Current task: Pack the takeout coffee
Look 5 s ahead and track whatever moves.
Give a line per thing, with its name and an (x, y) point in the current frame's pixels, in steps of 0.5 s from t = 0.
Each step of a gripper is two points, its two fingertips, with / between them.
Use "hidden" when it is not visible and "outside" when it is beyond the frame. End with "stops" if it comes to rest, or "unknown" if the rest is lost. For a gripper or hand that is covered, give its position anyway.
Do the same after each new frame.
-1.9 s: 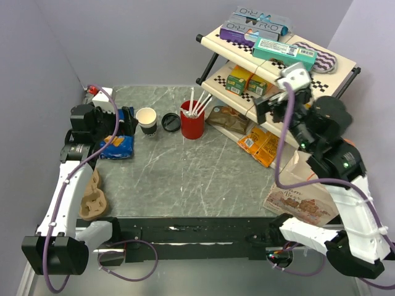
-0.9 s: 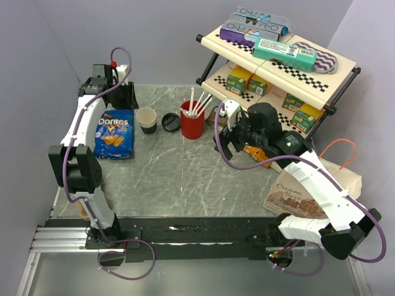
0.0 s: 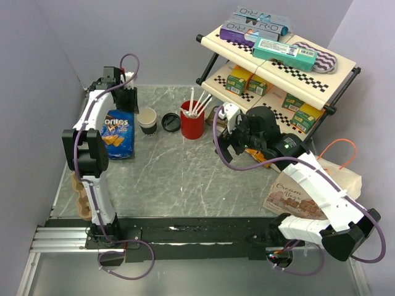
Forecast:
inner black paper cup: (147, 120) (147, 120) (149, 120) (148, 120) (148, 120) (146, 118) (143, 116) (140, 115) (137, 116) (137, 123) (137, 127)
outer black paper cup: (147, 123) (148, 123) (149, 123) (149, 123) (148, 122) (146, 121) (144, 119) (141, 117) (138, 118) (139, 126) (138, 130)
robot's left gripper: (134, 112)/(139, 113) (139, 113)/(139, 113) (140, 113)/(141, 113) (138, 113)/(141, 113) (140, 113)/(140, 113) (137, 110)/(137, 110) (134, 113)/(134, 113) (131, 115)/(131, 115) (127, 112)/(127, 112) (126, 116)/(126, 116) (123, 119)/(123, 119)
robot's right gripper: (215, 150)/(230, 133) (216, 150)/(230, 133) (216, 152)/(230, 134) (216, 152)/(230, 134) (215, 152)/(229, 134) (210, 151)/(223, 134) (196, 141)/(210, 128) (182, 138)/(196, 126) (165, 126)/(179, 115) (144, 115)/(150, 113) (143, 117)/(150, 115)

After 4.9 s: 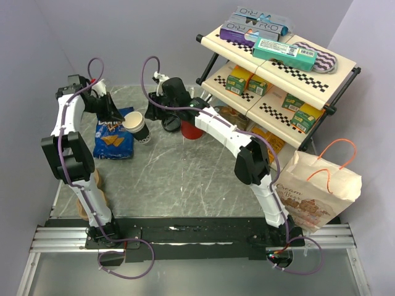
robot's right gripper: (145, 117)/(150, 115) (140, 120)/(149, 119) (138, 123)/(147, 122) (138, 123)/(147, 122) (138, 122)/(148, 122) (136, 124)/(146, 123) (138, 125)/(148, 124) (140, 124)/(151, 124) (148, 132)/(159, 130) (147, 123)/(157, 116) (157, 130)/(155, 117)

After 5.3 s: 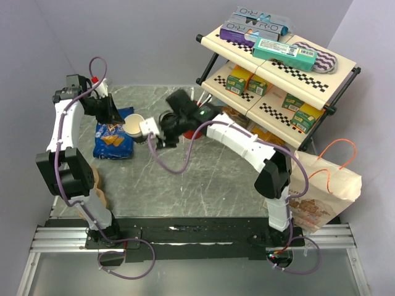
inner black paper cup: (135, 127) (146, 142) (146, 146) (147, 149) (148, 153) (159, 156) (167, 154) (167, 153) (169, 154) stops
outer black paper cup: (136, 130) (147, 146) (148, 149) (148, 152) (149, 156) (160, 159) (168, 157) (168, 156) (170, 157) (171, 157) (173, 158)
robot's left gripper: (125, 122)/(125, 122) (136, 136)/(136, 136) (138, 141)/(138, 141) (139, 141)/(139, 141) (138, 142)/(140, 142) (133, 147)/(142, 144) (146, 154)/(152, 149) (153, 155)/(157, 151) (153, 153)/(159, 149) (153, 153)/(158, 149) (151, 151)/(157, 147)
robot's right gripper: (156, 150)/(152, 140) (154, 160)/(149, 150) (153, 160)/(149, 151) (154, 162)/(151, 156) (152, 159)/(152, 159) (168, 169)/(168, 169) (167, 159)/(167, 159) (165, 155)/(165, 155) (165, 154)/(165, 154) (162, 150)/(162, 150) (161, 149)/(161, 149)

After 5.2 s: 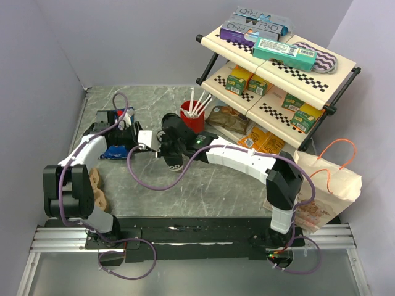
inner black paper cup: (172, 155) (178, 158) (182, 162) (183, 165) (181, 166) (182, 166) (183, 167) (174, 154) (168, 154) (165, 157) (164, 157)
outer black paper cup: (173, 158) (179, 161) (183, 165) (183, 168) (182, 168) (183, 168) (184, 170) (175, 158) (170, 158) (167, 160) (165, 160)
robot's left gripper: (150, 149)/(156, 146) (147, 145)/(152, 141) (146, 144)/(151, 140) (149, 144)/(154, 140) (164, 147)/(167, 145) (169, 153)/(171, 152) (171, 155)/(171, 155) (162, 144)/(162, 144) (160, 147)/(160, 147) (155, 148)/(155, 148) (156, 148)/(156, 148)
robot's right gripper: (162, 149)/(162, 149) (167, 151)/(167, 151) (173, 154)/(173, 154) (173, 158)/(173, 158) (171, 160)/(171, 160) (171, 160)/(171, 160) (171, 161)/(171, 161) (177, 155)/(181, 142) (180, 154)/(187, 148) (180, 158)/(181, 147) (173, 174)/(168, 164)

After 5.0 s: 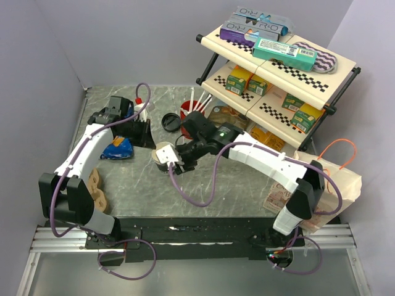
inner black paper cup: (164, 157) (164, 158) (164, 159) (164, 160) (164, 159) (163, 159) (166, 159) (169, 152) (169, 145) (169, 145) hidden
outer black paper cup: (165, 160) (165, 161) (164, 163) (164, 163) (164, 164) (164, 165) (166, 164) (170, 158) (170, 151) (169, 149) (168, 146)
robot's left gripper: (156, 148)/(156, 148) (155, 150)/(155, 150) (157, 151)/(157, 151) (157, 152)/(157, 152) (157, 152)/(157, 152) (156, 151)/(156, 151) (148, 146)/(159, 150) (147, 156)/(158, 152) (154, 155)/(162, 149) stops
robot's right gripper: (173, 173)/(168, 163) (172, 173)/(167, 164) (168, 170)/(165, 165) (167, 169)/(165, 167) (167, 169)/(167, 169) (164, 168)/(163, 165) (164, 166)/(164, 166) (169, 154)/(169, 154) (169, 150)/(169, 150) stops

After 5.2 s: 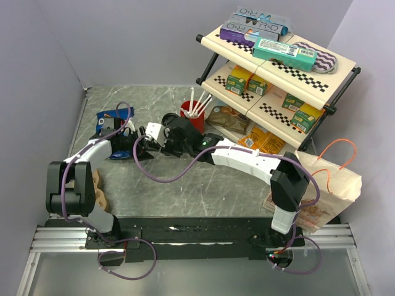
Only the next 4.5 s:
inner black paper cup: hidden hidden hidden (165, 138) (165, 138) (186, 128) (208, 128) (214, 129) (213, 130) (212, 148)
outer black paper cup: (167, 144) (166, 144) (166, 144) (166, 145) (165, 146) (164, 146) (165, 146) (165, 145) (161, 133) (142, 118)
robot's left gripper: (153, 157)/(161, 150) (153, 158)/(162, 150) (156, 151)/(163, 144) (156, 154)/(164, 147) (152, 156)/(162, 149) (147, 129)/(156, 125) (156, 134)/(164, 135) (157, 137)/(158, 137) (153, 123)/(153, 123) (134, 111)/(134, 111)
robot's right gripper: (165, 147)/(165, 147) (164, 145)/(164, 145) (166, 144)/(166, 144) (164, 144)/(164, 144) (159, 139)/(159, 139) (173, 130)/(173, 130) (200, 135)/(200, 135) (205, 135)/(205, 135) (204, 136)/(204, 136) (206, 152)/(206, 152)

